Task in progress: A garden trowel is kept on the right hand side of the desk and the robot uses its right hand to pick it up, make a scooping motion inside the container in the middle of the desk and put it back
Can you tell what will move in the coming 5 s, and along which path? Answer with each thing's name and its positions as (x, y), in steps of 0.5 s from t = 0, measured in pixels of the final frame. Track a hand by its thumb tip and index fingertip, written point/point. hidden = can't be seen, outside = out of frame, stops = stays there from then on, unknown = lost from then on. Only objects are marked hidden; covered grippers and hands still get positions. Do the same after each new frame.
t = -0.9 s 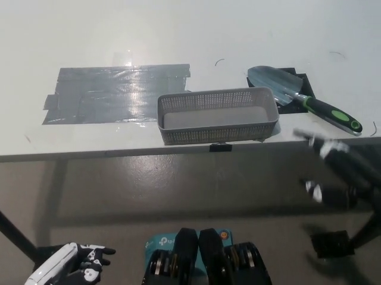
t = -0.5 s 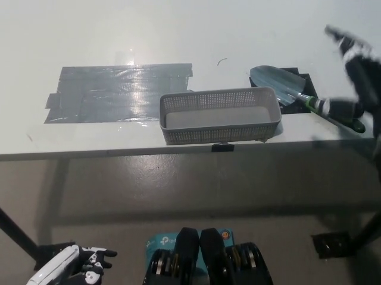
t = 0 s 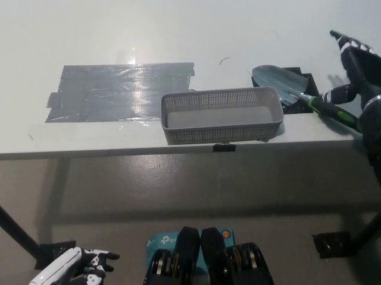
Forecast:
garden trowel with black and green handle: (301, 97) (301, 97) (301, 97) (306, 97) (309, 93) (310, 93) (321, 93) (340, 78) (340, 57) (322, 87) (313, 97)
left robot hand: (101, 268)/(120, 256) (99, 267)/(117, 255) (102, 264)/(120, 252) (102, 254)/(119, 243) (101, 240)/(118, 233) (103, 235)/(118, 230) (104, 240)/(120, 237) (104, 245)/(119, 244) stops
right robot hand: (316, 99)/(330, 32) (321, 123)/(321, 71) (317, 119)/(328, 87) (325, 117)/(329, 94) (327, 113)/(326, 95) (327, 117)/(323, 99) (341, 119)/(336, 99) (370, 101)/(363, 84) (377, 69)/(374, 52) (357, 88)/(351, 74) (347, 92)/(339, 80)

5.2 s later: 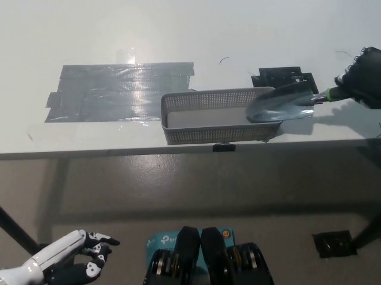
garden trowel with black and green handle: (311, 99) (270, 74) (267, 84) (280, 95) (263, 99) (245, 107) (228, 110) (239, 96) (241, 39) hidden (328, 85)
left robot hand: (105, 246)/(120, 243) (112, 241)/(126, 238) (114, 234)/(129, 230) (113, 231)/(128, 227) (118, 231)/(132, 227) (120, 228)/(134, 225) (122, 234)/(136, 234) (121, 248)/(134, 247) (119, 256)/(133, 256) (116, 269)/(130, 268) (112, 276)/(126, 273)
right robot hand: (345, 92)/(336, 81) (302, 63)/(292, 51) (295, 71)/(286, 59) (307, 86)/(299, 74) (283, 91)/(276, 77) (266, 101)/(259, 88) (251, 107)/(245, 95) (269, 91)/(261, 77) (286, 39)/(271, 24) outside (359, 101)/(352, 85)

